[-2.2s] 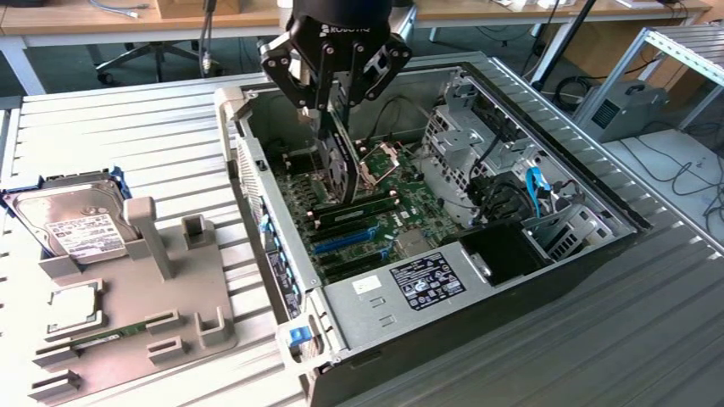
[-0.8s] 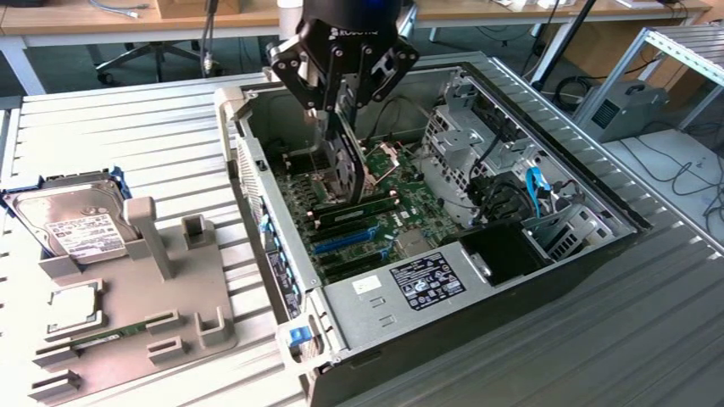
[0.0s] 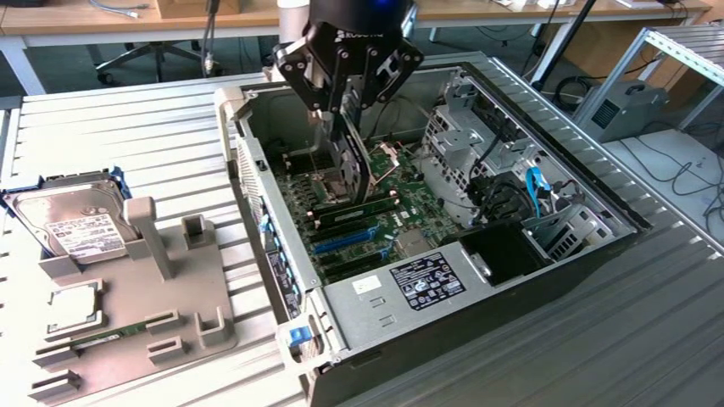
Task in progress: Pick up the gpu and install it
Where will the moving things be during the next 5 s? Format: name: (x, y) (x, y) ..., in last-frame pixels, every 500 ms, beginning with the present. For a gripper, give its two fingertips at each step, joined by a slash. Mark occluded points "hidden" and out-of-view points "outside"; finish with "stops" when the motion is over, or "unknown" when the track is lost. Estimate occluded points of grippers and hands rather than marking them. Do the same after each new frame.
graphics card with black fan: (346, 145) (349, 145) (353, 145) (358, 145) (361, 145) (363, 145) (366, 145) (368, 145) (370, 145) stops
gripper: (413, 129)/(399, 130) (416, 130)/(402, 131) (419, 131)/(406, 132) (423, 132)/(409, 132) (425, 132)/(412, 133) (428, 133)/(415, 134) (430, 134)/(417, 135) (432, 134)/(419, 135) (435, 135)/(422, 136) stops

